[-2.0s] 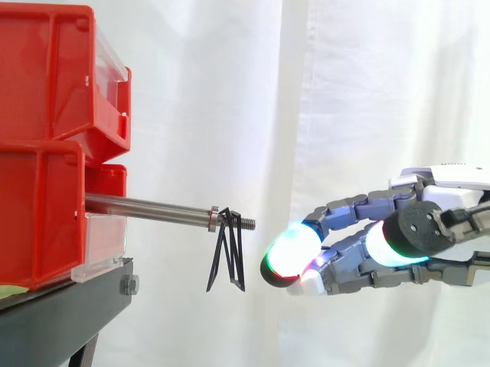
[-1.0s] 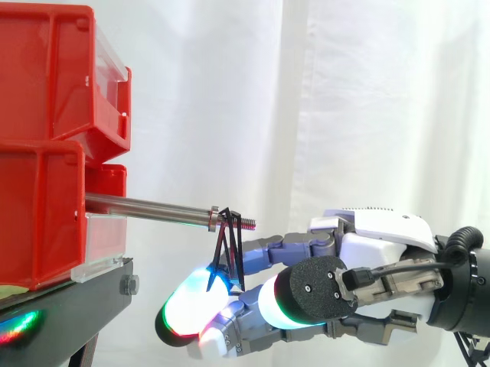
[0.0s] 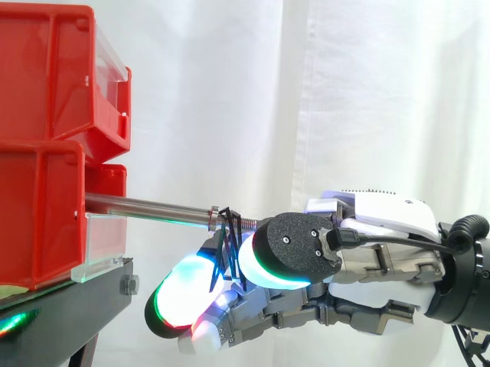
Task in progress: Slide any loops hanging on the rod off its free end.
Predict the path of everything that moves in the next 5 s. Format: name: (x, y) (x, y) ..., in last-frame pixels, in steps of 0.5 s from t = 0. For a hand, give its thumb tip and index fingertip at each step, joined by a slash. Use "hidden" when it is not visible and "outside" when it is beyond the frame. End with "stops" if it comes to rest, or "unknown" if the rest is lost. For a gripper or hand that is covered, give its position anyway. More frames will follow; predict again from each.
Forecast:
five-fingered robot hand: (244, 261)/(173, 313) (248, 263)/(183, 309) (251, 265)/(192, 305) (247, 254)/(190, 294) (262, 291)/(208, 323) (261, 271)/(204, 297) (242, 304)/(184, 324) (238, 289)/(180, 313) (234, 274)/(175, 302) (232, 273)/(181, 308) (237, 281)/(192, 317)

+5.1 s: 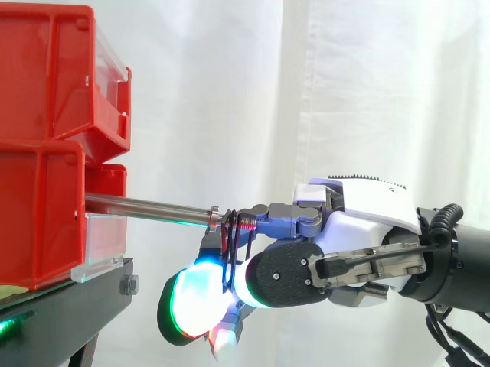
black rectangular loop: (227, 252) (227, 253) (227, 253) (227, 253) (227, 253) (225, 252) (224, 252) (233, 257) (252, 262) (278, 259) (321, 261)
black rectangular loop: (234, 251) (233, 251) (233, 251) (233, 251) (233, 251) (234, 250) (237, 250) (245, 256) (262, 261) (292, 257) (334, 258)
black rectangular loop: (242, 252) (242, 251) (243, 251) (242, 251) (242, 251) (242, 251) (242, 251) (250, 257) (268, 261) (298, 257) (338, 257)
five-fingered robot hand: (239, 283)/(194, 318) (247, 267)/(196, 306) (250, 267)/(204, 301) (248, 264)/(198, 298) (246, 262)/(192, 296) (240, 260)/(187, 293) (233, 261)/(189, 292) (244, 269)/(211, 301) (268, 273)/(239, 308) (298, 264)/(273, 304) (341, 262)/(320, 305)

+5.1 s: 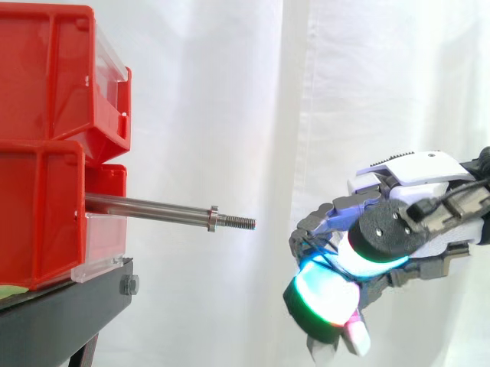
black rectangular loop: (330, 261) (326, 244) (327, 235) (331, 231) stops
black rectangular loop: (342, 258) (337, 242) (341, 235) (346, 236) (347, 240) (351, 252) (364, 281) hidden hidden hidden hidden
black rectangular loop: (346, 258) (340, 242) (343, 236) (348, 237) (350, 242) (358, 252) (377, 278) hidden hidden hidden hidden
five-fingered robot hand: (350, 261)/(329, 306) (349, 237)/(319, 266) (341, 217)/(321, 250) (341, 212)/(324, 245) (355, 222)/(324, 245) (355, 219)/(324, 244) (342, 215)/(324, 244) (345, 218)/(324, 244) (339, 208)/(324, 244) (339, 215)/(324, 244) (335, 215)/(323, 245)

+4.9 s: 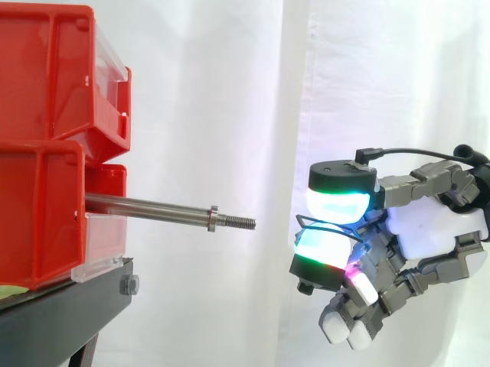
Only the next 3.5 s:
black rectangular loop: (329, 229) (330, 232) (331, 238) (332, 241) stops
five-fingered robot hand: (334, 215)/(323, 245) (339, 218)/(324, 246) (343, 224)/(325, 251) (345, 227)/(326, 254) stops

